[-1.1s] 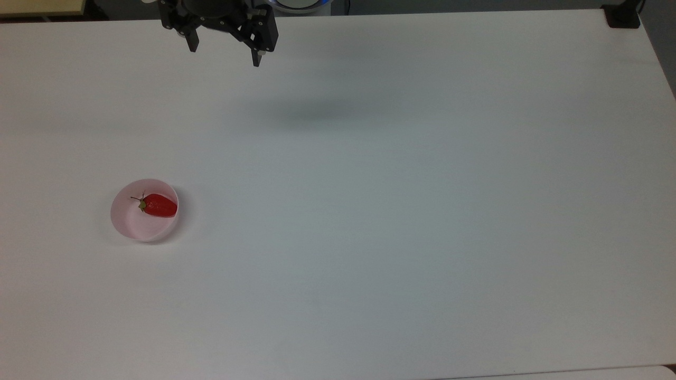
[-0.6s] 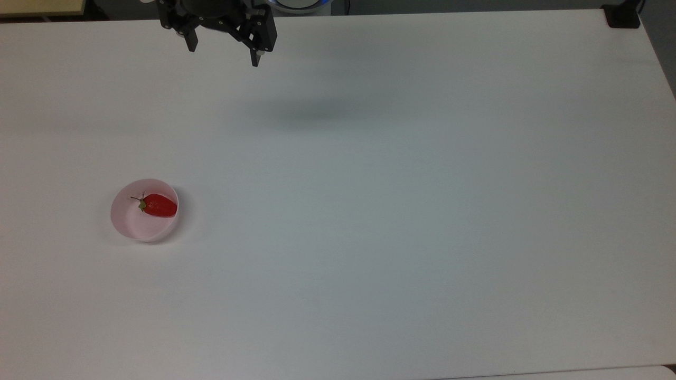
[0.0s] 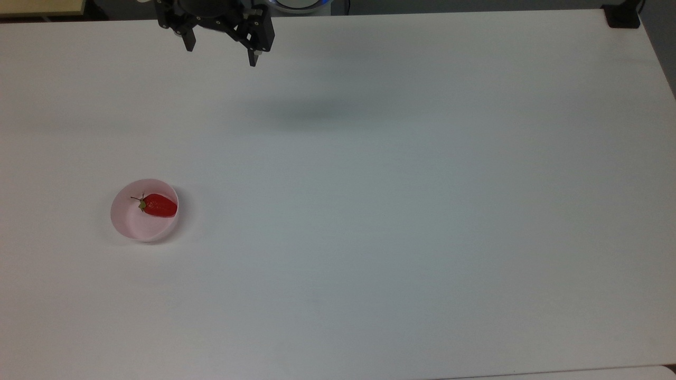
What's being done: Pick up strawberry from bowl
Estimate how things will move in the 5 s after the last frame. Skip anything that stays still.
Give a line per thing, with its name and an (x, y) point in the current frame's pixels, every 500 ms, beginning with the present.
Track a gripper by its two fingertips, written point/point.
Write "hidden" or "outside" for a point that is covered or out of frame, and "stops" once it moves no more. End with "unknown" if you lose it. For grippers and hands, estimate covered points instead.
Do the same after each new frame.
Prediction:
gripper: (194, 46)/(251, 59) (194, 46)/(251, 59) (195, 48)/(253, 60) (185, 93)/(241, 102) (142, 143)/(194, 154) (126, 167)/(167, 185) (121, 180)/(156, 195) (132, 195)/(160, 208) (135, 196)/(163, 210) (144, 201)/(169, 212) (146, 206)/(163, 213)

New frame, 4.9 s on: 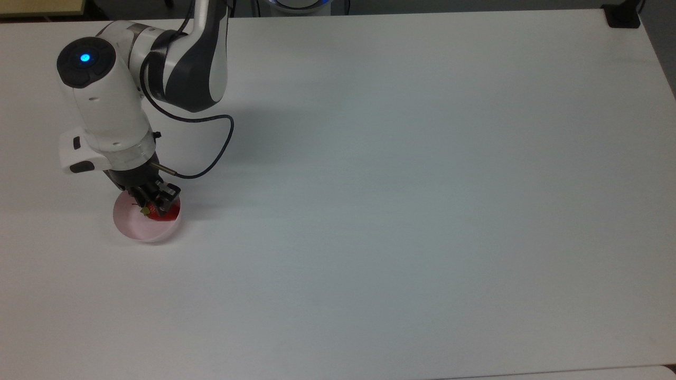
red strawberry: (161, 209) (161, 209) (162, 210) (161, 210) (158, 207) (152, 197) (125, 165) (85, 159) (77, 169) stops
gripper: (146, 205)/(164, 213) (146, 205)/(165, 215) (144, 197)/(165, 220) (148, 193)/(164, 222) (152, 198)/(162, 218) (149, 196)/(158, 214) (114, 158)/(130, 172) (64, 158)/(85, 166) (55, 166)/(88, 174) (54, 127)/(105, 139) (188, 84)/(245, 97)

